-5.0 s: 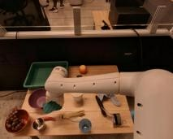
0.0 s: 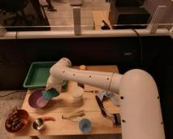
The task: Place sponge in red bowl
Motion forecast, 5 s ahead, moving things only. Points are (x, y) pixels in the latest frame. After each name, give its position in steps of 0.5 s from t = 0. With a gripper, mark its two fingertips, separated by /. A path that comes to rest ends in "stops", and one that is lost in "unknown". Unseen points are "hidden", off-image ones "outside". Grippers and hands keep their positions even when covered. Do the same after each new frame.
green sponge: (50, 94) (50, 94) (51, 94) (51, 94) (51, 94) (47, 91) (34, 91) (28, 97) (24, 101) (20, 105) (18, 109)
robot's right gripper: (51, 91)/(49, 90) (51, 90)/(50, 90) (51, 91)/(49, 90) (52, 91)/(47, 90) (53, 91)/(47, 90) (47, 88)/(46, 88) (34, 87)/(32, 88) (26, 93)/(24, 94) (22, 98)/(20, 99) (16, 103)/(15, 103) (15, 106)/(13, 107)

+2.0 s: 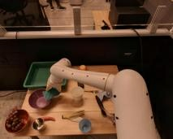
green sponge: (51, 94) (47, 91) (34, 91) (28, 97) (24, 101) (20, 105) (18, 109) (17, 112) (15, 114) (19, 116) (22, 118)
robot's right gripper: (53, 91)/(47, 90) (47, 88)/(46, 88) (34, 87)/(32, 88) (26, 93)/(24, 94) (22, 98)/(20, 99) (16, 103)/(15, 103) (15, 106)/(13, 107) (14, 109)/(10, 113) (18, 106)/(3, 118) (21, 104)/(2, 117) (22, 103)/(3, 116)

